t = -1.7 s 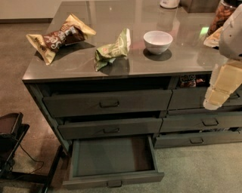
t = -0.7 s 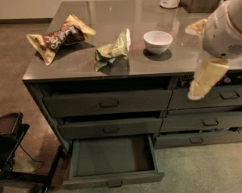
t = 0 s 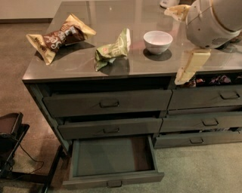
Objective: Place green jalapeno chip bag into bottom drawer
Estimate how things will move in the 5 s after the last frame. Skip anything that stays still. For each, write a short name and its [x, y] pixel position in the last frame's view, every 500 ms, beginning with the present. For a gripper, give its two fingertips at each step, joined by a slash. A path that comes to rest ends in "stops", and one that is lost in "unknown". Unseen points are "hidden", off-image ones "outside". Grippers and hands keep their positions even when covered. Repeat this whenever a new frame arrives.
robot gripper: [165, 12]/[178, 83] [161, 11]/[176, 82] [143, 9]/[164, 77] [117, 9]/[146, 71] [97, 17]/[132, 70] [92, 20]/[127, 70] [92, 24]/[122, 67] [94, 26]/[120, 64] [100, 28]/[125, 65] [107, 33]/[126, 63] [113, 43]/[119, 54]

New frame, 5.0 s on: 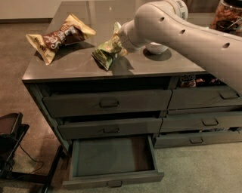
green jalapeno chip bag: [111, 48] [111, 48] [111, 48] [119, 53] [133, 63] [132, 79] [132, 95] [132, 101] [133, 108] [128, 134] [123, 159]
robot gripper: [113, 43]/[119, 54] [113, 43]/[119, 52] [114, 44]/[118, 51] [123, 47]/[126, 52] [140, 53]/[143, 59] [139, 69]/[142, 76] [138, 86]/[141, 93] [137, 93]/[141, 100] [138, 100]/[141, 107] [133, 128]/[136, 134] [127, 155]/[130, 161]

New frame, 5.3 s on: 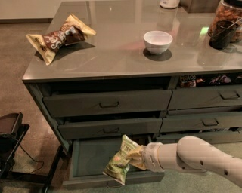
green jalapeno chip bag: [122, 161] [121, 160] [123, 157] [121, 156] [122, 154] [124, 152] [124, 149] [124, 150] [122, 150] stops
robot gripper: [126, 156]/[129, 162] [125, 156]/[129, 162] [126, 154]/[129, 159] [124, 153]/[127, 158] [125, 151]/[127, 156] [126, 149]/[128, 153] [127, 146]/[129, 150] [126, 146]/[129, 151] [124, 147]/[127, 152] stops

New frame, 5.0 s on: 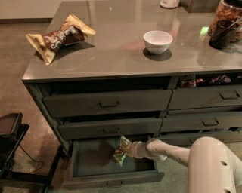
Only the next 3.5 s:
green jalapeno chip bag: [121, 151] [120, 154] [121, 156] stops
robot gripper: [123, 148]/[125, 153] [121, 147]/[126, 156] [118, 142]/[130, 160] [118, 138]/[134, 162] [122, 136]/[138, 161] [133, 139]/[144, 156] [142, 143]/[145, 148] [143, 144]/[144, 147]

